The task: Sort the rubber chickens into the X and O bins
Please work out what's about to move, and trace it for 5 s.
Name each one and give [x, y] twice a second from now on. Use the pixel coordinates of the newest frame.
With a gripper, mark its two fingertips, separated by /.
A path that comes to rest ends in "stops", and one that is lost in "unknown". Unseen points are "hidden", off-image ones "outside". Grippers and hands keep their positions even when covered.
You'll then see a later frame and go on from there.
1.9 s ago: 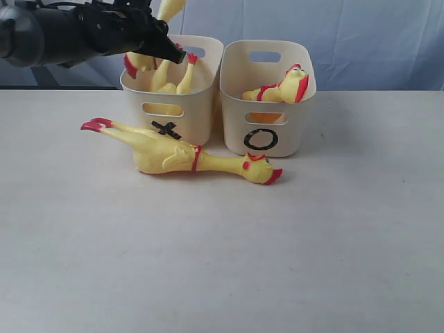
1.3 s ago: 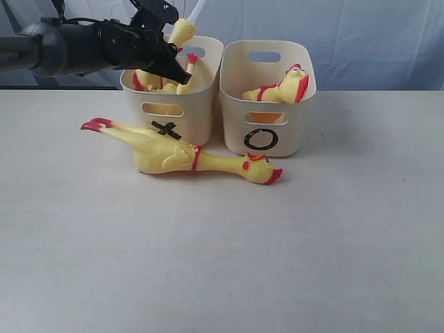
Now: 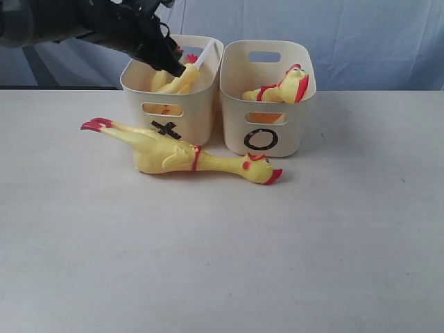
robot's left gripper: [162, 42]/[179, 57] [144, 86]/[144, 86] [107, 110]/[108, 110] [54, 142]/[54, 142] outside outside stops
robot's right gripper: outside outside outside outside [356, 148]/[356, 148] [259, 127]/[259, 127] [203, 147]/[203, 147] [191, 168]/[191, 168] [214, 153]/[214, 153] [208, 182]/[210, 160] [210, 182]/[212, 153]

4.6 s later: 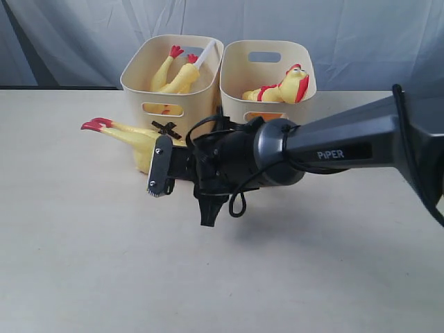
large yellow rubber chicken: [180, 153] [180, 153] [180, 153] [180, 153] [180, 153] [180, 153] [172, 153] [159, 140] [145, 75] [199, 31] [277, 9]
robot's right gripper: [208, 185]/[212, 157] [211, 179]/[213, 151] [211, 176]/[213, 148] [216, 179]/[217, 151] [214, 174]/[215, 147] [221, 176]/[222, 151] [226, 168]/[227, 157] [203, 165]/[205, 154] [202, 107]/[208, 94] [258, 55]/[265, 42] [318, 19]/[327, 5]

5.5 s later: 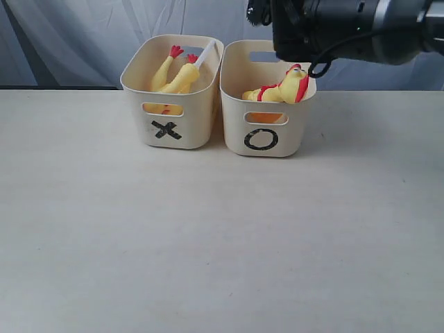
large yellow rubber chicken: hidden [325, 6] [323, 15] [323, 19] [311, 35] [307, 41] [309, 41] [316, 34] [323, 27] [307, 22] [302, 33]
robot's right gripper: outside outside outside [383, 0]/outside [365, 28]/[364, 16] [357, 35]/[357, 24] [353, 35]/[354, 17] [351, 35]/[353, 13] [354, 28]/[356, 12] [335, 22]/[337, 7] [329, 32]/[331, 16]

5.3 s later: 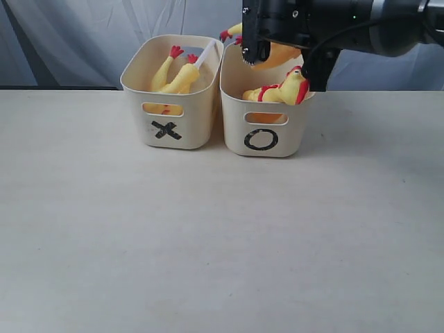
large yellow rubber chicken: [300, 39] [302, 51] [305, 52] [309, 51] stops
robot's right gripper: [330, 34]/[331, 18] [326, 51]/[326, 37] [327, 53]/[326, 39] [333, 52]/[333, 26] [320, 37]/[320, 10] outside outside outside [421, 79]/[421, 79] [424, 128]/[424, 128] outside

